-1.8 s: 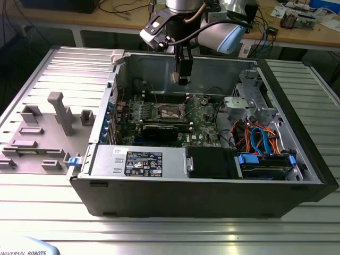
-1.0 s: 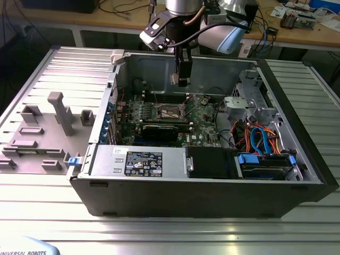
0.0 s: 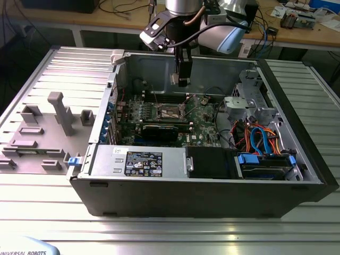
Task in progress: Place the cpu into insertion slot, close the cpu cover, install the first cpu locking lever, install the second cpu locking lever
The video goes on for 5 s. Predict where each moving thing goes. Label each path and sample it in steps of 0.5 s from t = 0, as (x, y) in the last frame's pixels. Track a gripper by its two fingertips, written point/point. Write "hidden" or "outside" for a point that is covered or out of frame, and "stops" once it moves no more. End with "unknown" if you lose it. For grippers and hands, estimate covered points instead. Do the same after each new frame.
silver CPU chip: (181, 79) (179, 83) (177, 86) (175, 89) (174, 92) (173, 95) (172, 98) (172, 101) (172, 103) (171, 106) (170, 109)
gripper: (182, 86)/(180, 76) (181, 89)/(180, 79) (179, 93)/(177, 83) (176, 95)/(175, 85) (175, 98)/(174, 88) (174, 102)/(173, 92) (174, 105)/(173, 95) (173, 108)/(173, 98) (173, 111)/(172, 101) (173, 113)/(172, 103) (171, 116)/(170, 106)

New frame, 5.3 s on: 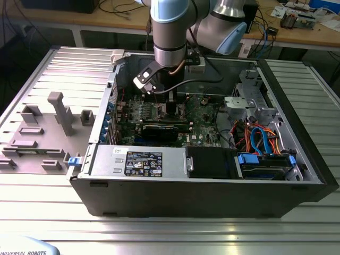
gripper: (171, 116)/(170, 107) (171, 117)/(170, 107) (171, 117)/(170, 108) (170, 118)/(170, 108) (171, 118)/(171, 108) (171, 118)/(171, 108) (171, 119)/(171, 107) (171, 117)/(171, 106) (171, 111)/(171, 105) (171, 108)/(171, 108) (171, 108)/(171, 108)

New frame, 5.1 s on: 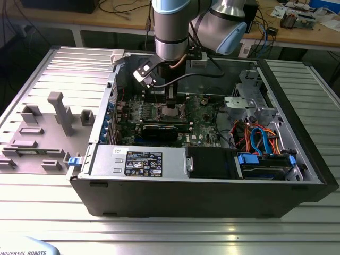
gripper: (171, 108)/(171, 108) (171, 108)/(171, 108) (171, 108)/(171, 108) (171, 106)/(171, 105) (172, 102)/(172, 101) (172, 98)/(172, 98) (172, 97)/(172, 96) (172, 97)/(172, 96) (171, 97)/(171, 96) stops

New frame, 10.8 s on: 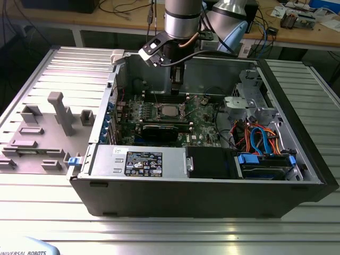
gripper: (175, 95)/(175, 95) (176, 95)/(176, 95) (176, 95)/(176, 95) (176, 95)/(176, 95) (177, 95)/(177, 95) (180, 95)/(180, 95) (183, 95)/(183, 95) (184, 95)/(184, 95) stops

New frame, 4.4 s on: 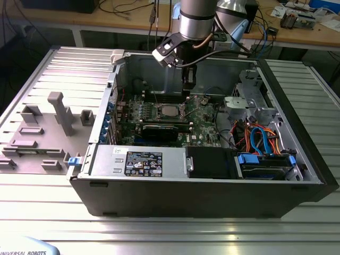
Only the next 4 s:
gripper: (185, 95)/(185, 95) (186, 95)/(186, 95) (189, 95)/(189, 95) (189, 95)/(189, 95) (191, 96)/(191, 96) (195, 96)/(195, 96) (199, 97)/(199, 96) (202, 97)/(202, 97) (204, 97)/(204, 97)

